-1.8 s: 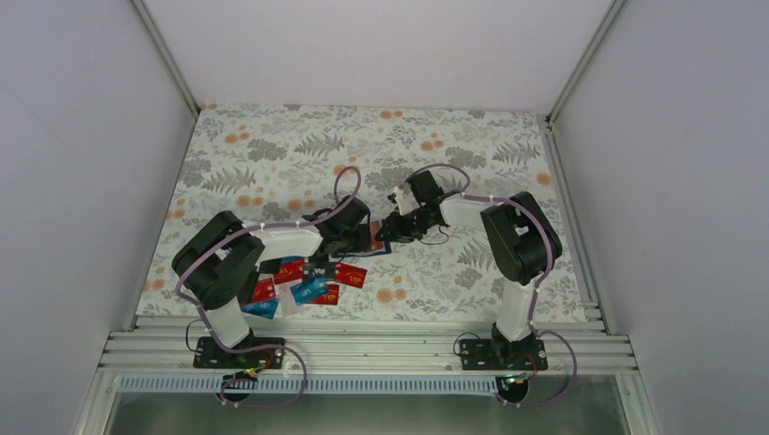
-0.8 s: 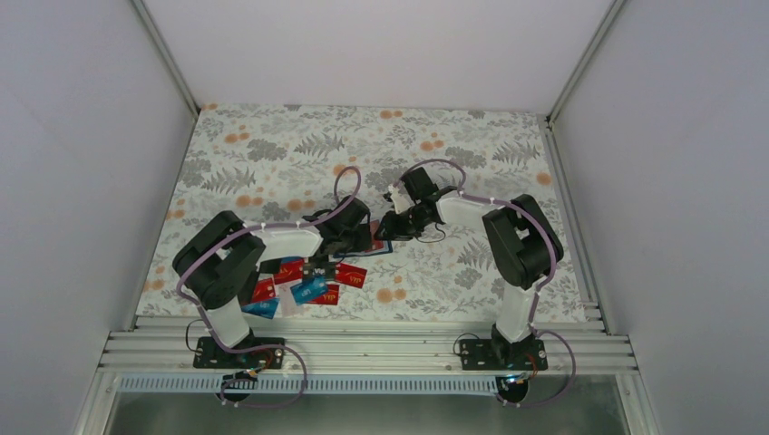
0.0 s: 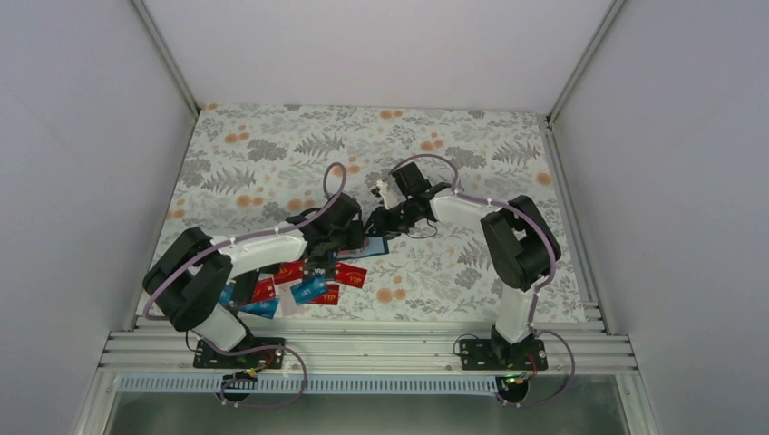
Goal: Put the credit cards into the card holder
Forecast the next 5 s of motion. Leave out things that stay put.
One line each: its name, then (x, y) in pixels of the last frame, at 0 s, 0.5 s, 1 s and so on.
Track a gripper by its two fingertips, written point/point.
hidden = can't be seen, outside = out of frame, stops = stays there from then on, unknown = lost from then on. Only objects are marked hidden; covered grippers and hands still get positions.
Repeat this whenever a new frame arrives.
red credit card: (350, 275) (350, 275) (350, 275) (350, 275) (350, 275) (350, 275) (350, 275) (354, 280) (360, 284) (367, 288) (370, 294)
red credit card: (354, 240) (343, 240) (334, 233) (334, 232) (334, 232) (334, 232) (334, 232) (341, 229) (347, 226) stops
black printed credit card: (318, 270) (318, 270) (318, 270) (318, 270) (318, 270) (318, 270) (318, 270) (321, 273) (324, 278) (329, 287) (330, 292)
plain black card: (320, 260) hidden hidden (320, 260) (320, 260) (320, 260) (320, 260) (328, 263) (337, 267) (346, 273) (348, 276)
robot's left gripper: (359, 236)/(359, 236) (340, 236)/(340, 236) (320, 247)/(320, 247) (303, 260)/(308, 258) (291, 280)/(308, 276) (260, 271)/(288, 259) (257, 256)/(284, 245) (282, 250)/(301, 244) (319, 263)/(337, 259) (334, 277)/(352, 273) (338, 284)/(356, 280)
robot's right gripper: (361, 235)/(368, 235) (346, 233)/(352, 233) (332, 231)/(340, 231) (344, 228)/(353, 226) (357, 263)/(367, 260) (347, 268)/(356, 264) (348, 269)/(358, 265) (349, 268)/(359, 264) (356, 276)/(366, 272) (359, 275)/(369, 272) (365, 275)/(376, 271)

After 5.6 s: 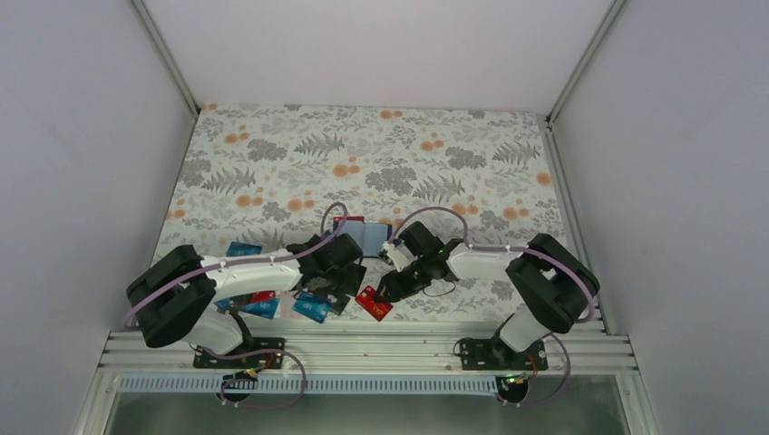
red credit card: (374, 303) (374, 305) (374, 305) (373, 305) (373, 305) (372, 306) (371, 307) (370, 309) (365, 299) (367, 276) (372, 248)
robot's left gripper: (338, 284)/(357, 283) (359, 273)/(378, 276) (370, 276)/(386, 281) (372, 278)/(387, 284) (374, 280)/(389, 286) (376, 283)/(390, 288) (377, 285)/(389, 291) (378, 288)/(389, 293) (378, 287)/(389, 291) (378, 284)/(389, 288) (382, 252)/(394, 255)
robot's right gripper: (375, 301)/(385, 297) (380, 304)/(392, 301) (386, 306)/(402, 312) (378, 314)/(396, 327) (373, 317)/(389, 329) (371, 315)/(383, 326) (373, 317)/(381, 325) (371, 318)/(377, 323) (371, 303)/(373, 305) (375, 298)/(376, 299) (377, 279)/(378, 279)

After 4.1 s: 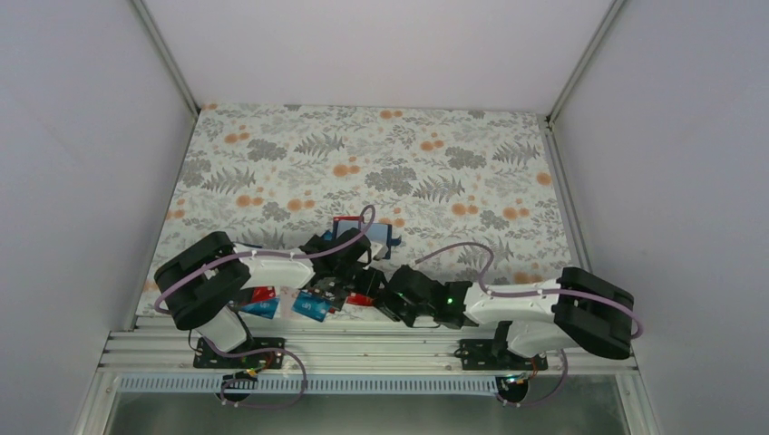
red credit card: (363, 297) (368, 269) (373, 241) (375, 219) (361, 226) (352, 231) (353, 229) (356, 210) (362, 186) (362, 175) (363, 201)
robot's left gripper: (378, 286)/(389, 291) (378, 281)/(389, 284) (378, 234)/(391, 237) (344, 194)/(358, 199) (345, 198)/(354, 209) (351, 214)/(356, 224) (354, 227)/(354, 227) (356, 193)/(356, 193) (360, 169)/(360, 169) (353, 171)/(362, 180) (350, 190)/(354, 198)
robot's right gripper: (373, 301)/(375, 302) (375, 296)/(376, 296) (381, 271)/(382, 271) (387, 226)/(388, 226) (374, 238)/(374, 237) (371, 232)/(370, 231) (371, 233)/(371, 232) (364, 205)/(370, 190) (367, 177)/(367, 176) (367, 177)/(367, 175) (368, 202)/(368, 201)

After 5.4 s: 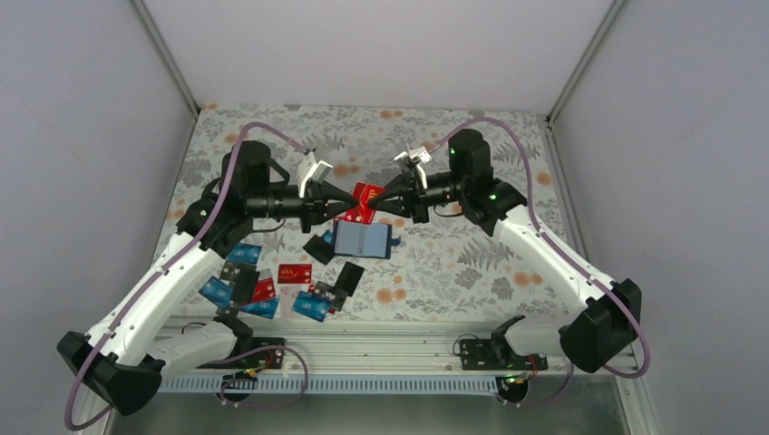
red credit card: (364, 203) (363, 209) (359, 222) (359, 228) (359, 229) (358, 230) (357, 235) stops
robot's left gripper: (356, 202)/(356, 202) (358, 208)/(358, 208) (356, 221)/(356, 221) (357, 227)/(357, 227) (356, 226)/(356, 226) (355, 228)/(355, 228) (355, 234)/(355, 234) (357, 236)/(357, 236) stops
robot's right gripper: (369, 204)/(368, 202) (372, 211)/(380, 206) (373, 232)/(382, 232) (380, 243)/(387, 243) stops

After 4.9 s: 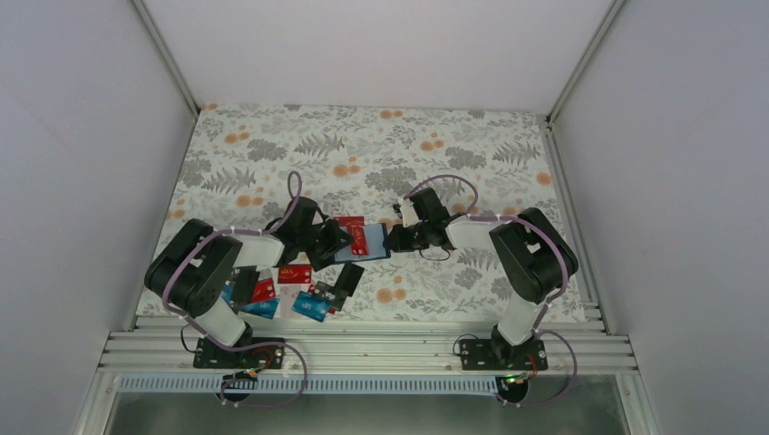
red credit card: (358, 240) (359, 240) (362, 239) (365, 238) (369, 238) stops
robot's left gripper: (353, 240)/(353, 240) (354, 241)/(354, 241) (357, 239)/(357, 239) (359, 237)/(359, 237) (365, 236)/(365, 236) (366, 238)/(366, 238) (373, 238)/(373, 238) (375, 236)/(375, 236) (371, 239)/(375, 238) (361, 239)/(377, 235) (346, 231)/(372, 227)

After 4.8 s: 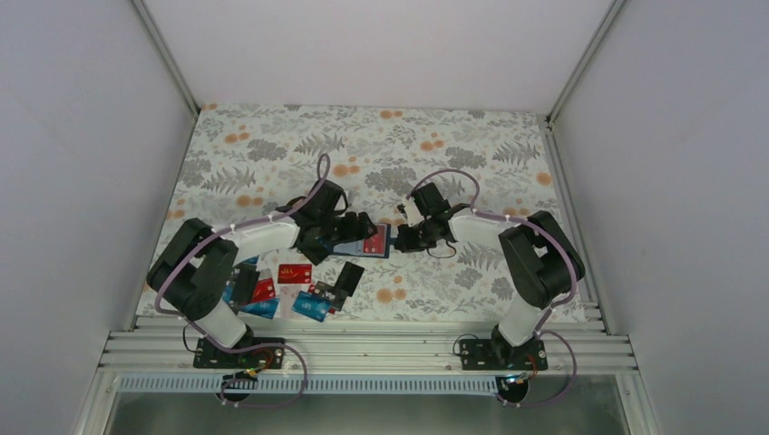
blue card holder: (362, 239) (362, 239) (362, 239) (362, 239) (362, 239) (363, 239) (364, 239) (367, 239) (374, 240) stops
robot's left gripper: (352, 236)/(376, 231) (332, 228)/(359, 224) (331, 232)/(357, 230) (333, 232)/(359, 230) (333, 231)/(358, 228) (337, 226)/(362, 223) (344, 224)/(367, 219) (352, 223)/(374, 219) (364, 227)/(385, 223) (376, 235)/(396, 231) (379, 237)/(388, 235)
robot's right gripper: (396, 246)/(397, 246) (392, 241)/(394, 241) (388, 241)/(389, 241) (388, 243)/(389, 243) (388, 243)/(389, 243) (388, 243)/(389, 243) (388, 243)/(389, 243) (388, 242)/(389, 242) (388, 241)/(389, 241) (393, 229)/(394, 229) (399, 231)/(401, 231)

